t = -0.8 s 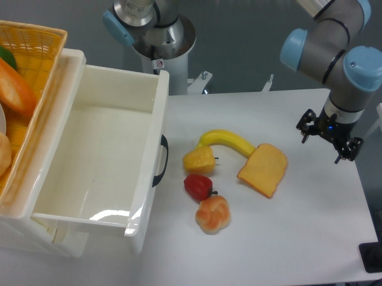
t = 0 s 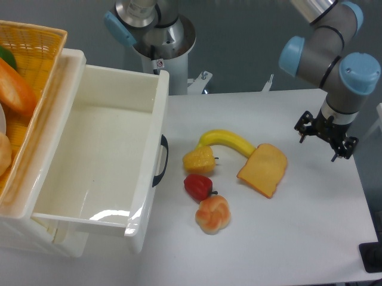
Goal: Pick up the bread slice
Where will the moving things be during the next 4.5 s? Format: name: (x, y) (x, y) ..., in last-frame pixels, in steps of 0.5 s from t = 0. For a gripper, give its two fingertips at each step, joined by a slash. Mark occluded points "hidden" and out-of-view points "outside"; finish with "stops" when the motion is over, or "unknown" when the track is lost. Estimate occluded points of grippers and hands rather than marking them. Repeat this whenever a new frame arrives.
bread slice: (264, 170) (264, 170) (264, 170) (264, 170) (264, 170) (263, 170) (267, 172) (274, 177) (285, 187) (292, 194)
gripper: (335, 160)/(306, 143) (333, 146)/(304, 130) (304, 155)/(279, 137) (280, 162)/(253, 146) (270, 164)/(244, 149) (264, 168)/(244, 157) (257, 164)/(256, 164) (262, 165)/(262, 165) (280, 176)/(280, 176) (295, 179)/(295, 179)

